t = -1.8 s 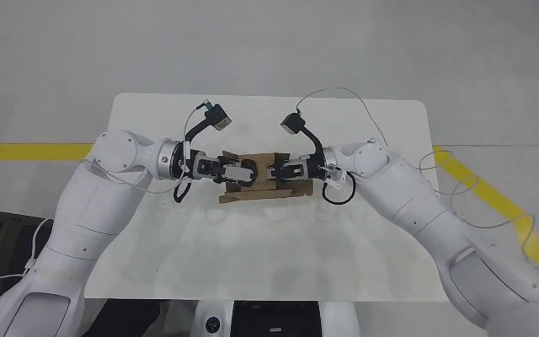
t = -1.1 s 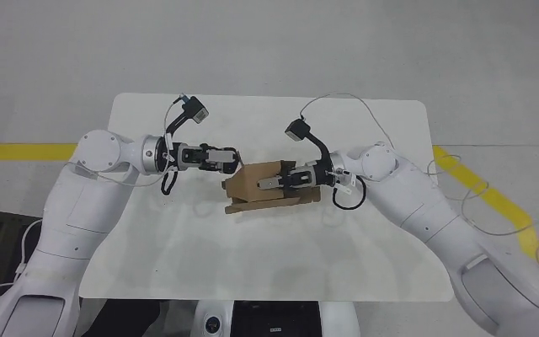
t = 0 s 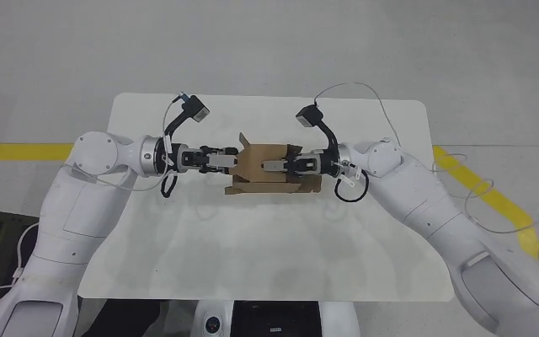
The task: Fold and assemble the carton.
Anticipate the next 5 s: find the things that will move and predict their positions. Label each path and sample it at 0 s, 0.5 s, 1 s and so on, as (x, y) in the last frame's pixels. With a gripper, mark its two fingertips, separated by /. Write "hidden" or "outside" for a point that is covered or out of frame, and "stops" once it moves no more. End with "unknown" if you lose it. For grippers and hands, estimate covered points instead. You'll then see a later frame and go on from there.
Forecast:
brown cardboard carton: (269, 168) (272, 155) (265, 150) (264, 146) (270, 146) (279, 153) (278, 154) (269, 158) (264, 161) (275, 142) (276, 140)
robot's left gripper: (239, 162)/(234, 160) (246, 173)/(241, 174) (252, 183)/(250, 185) (250, 179)/(247, 180) (238, 168)/(232, 166) (214, 149)/(221, 144) (226, 160)/(240, 160) (229, 160)/(241, 161) (227, 159)/(239, 159) (226, 160)/(238, 160) (234, 169)/(248, 174)
robot's right gripper: (262, 166)/(262, 166) (268, 148)/(268, 148) (261, 144)/(261, 143) (249, 152)/(249, 152) (266, 143)/(266, 143) (273, 151)/(273, 151) (272, 154)/(272, 154) (262, 160)/(262, 160) (255, 166)/(255, 166) (268, 144)/(268, 144) (269, 142)/(269, 141)

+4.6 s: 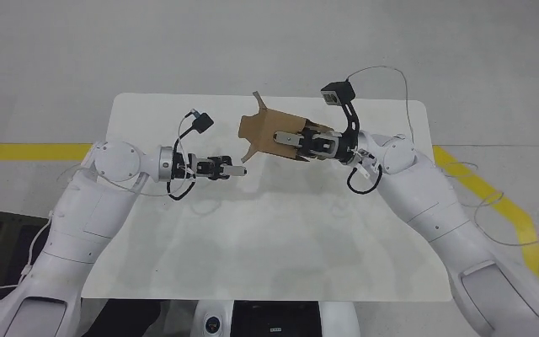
brown cardboard carton: (280, 135) (275, 142) (264, 154) (266, 162) (267, 169) (264, 168) (261, 167) (259, 167) (274, 165) (273, 164) (271, 160)
robot's left gripper: (230, 168)/(244, 171) (231, 165)/(245, 168) (230, 163)/(242, 168) (229, 163)/(241, 167) (210, 146)/(223, 145) (214, 149)/(227, 150) (222, 156)/(235, 160) (221, 156)/(235, 159) (209, 139)/(222, 144) (214, 144)/(240, 161) (206, 143)/(234, 157)
robot's right gripper: (274, 136)/(274, 136) (267, 144)/(267, 144) (256, 158)/(256, 158) (253, 160)/(253, 160) (260, 174)/(259, 174) (254, 174)/(254, 174) (254, 171)/(254, 171) (251, 171)/(251, 171) (270, 165)/(270, 165) (265, 167)/(265, 167) (262, 163)/(262, 163)

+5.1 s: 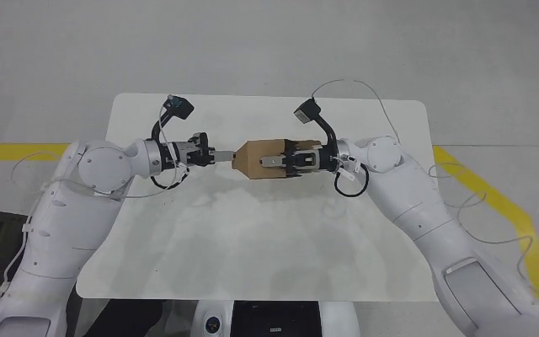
brown cardboard carton: (270, 159) (265, 157) (262, 155) (262, 155) (262, 155) (269, 156) (277, 170) (281, 176) stops
robot's left gripper: (206, 143)/(233, 156) (212, 145)/(236, 158) (216, 148)/(234, 156) (225, 153)/(241, 159) (228, 155)/(242, 159) (219, 148)/(234, 151) (209, 141)/(225, 156) (205, 143)/(227, 168) (216, 148)/(232, 190) (232, 145)/(244, 197) (253, 150)/(260, 201)
robot's right gripper: (260, 162)/(260, 162) (253, 160)/(253, 160) (250, 157)/(250, 157) (249, 158)/(248, 158) (248, 158)/(248, 158) (257, 158)/(257, 158) (267, 171)/(267, 171) (266, 175)/(268, 177) (277, 167)/(281, 174) (296, 166)/(292, 170) (302, 174)/(296, 174)

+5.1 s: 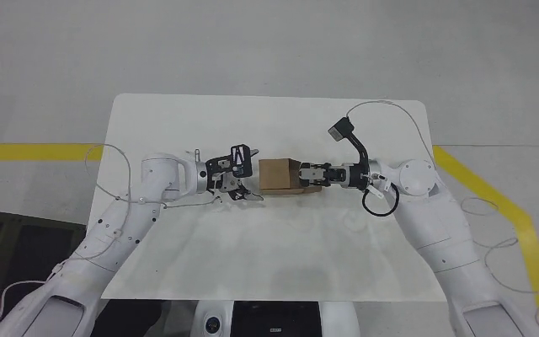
robot's left gripper: (254, 150)/(261, 201) (261, 146)/(268, 195) (264, 146)/(272, 193) (265, 148)/(273, 195) (266, 149)/(272, 197) stops
robot's right gripper: (302, 174)/(296, 174) (305, 180)/(302, 187) (308, 186)/(302, 198) (307, 174)/(300, 186) (294, 170)/(287, 183) (285, 166)/(278, 182) (295, 165)/(288, 180) (309, 157)/(301, 169) (298, 166)/(293, 179) (292, 163)/(285, 179) (283, 164)/(277, 181)

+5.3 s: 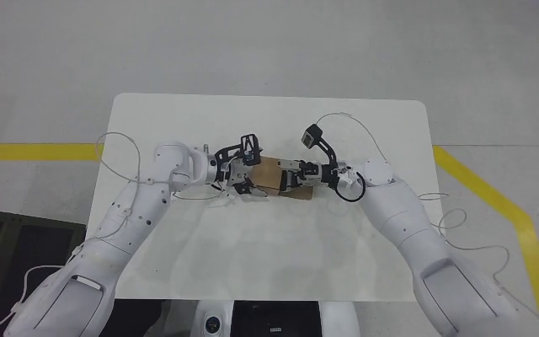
robot's right gripper: (281, 163)/(275, 181) (283, 162)/(275, 180) (286, 156)/(279, 174) (312, 159)/(306, 175) (322, 174)/(318, 191) (314, 172)/(308, 188) (311, 163)/(299, 180) (297, 163)/(285, 182) (290, 164)/(282, 181) (284, 172)/(282, 181) (282, 176)/(282, 180)

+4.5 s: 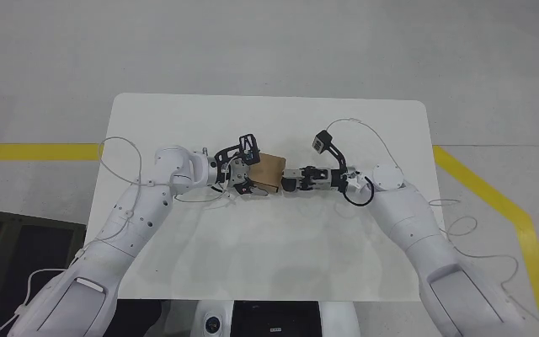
robot's right gripper: (284, 172)/(282, 181) (282, 176)/(282, 180) (282, 173)/(282, 178) (283, 173)/(284, 179) (285, 174)/(286, 178) (282, 174)/(283, 178) (280, 171)/(283, 175) (288, 171)/(289, 174) (283, 176)/(283, 176) (281, 175)/(281, 175) (287, 169)/(287, 169)

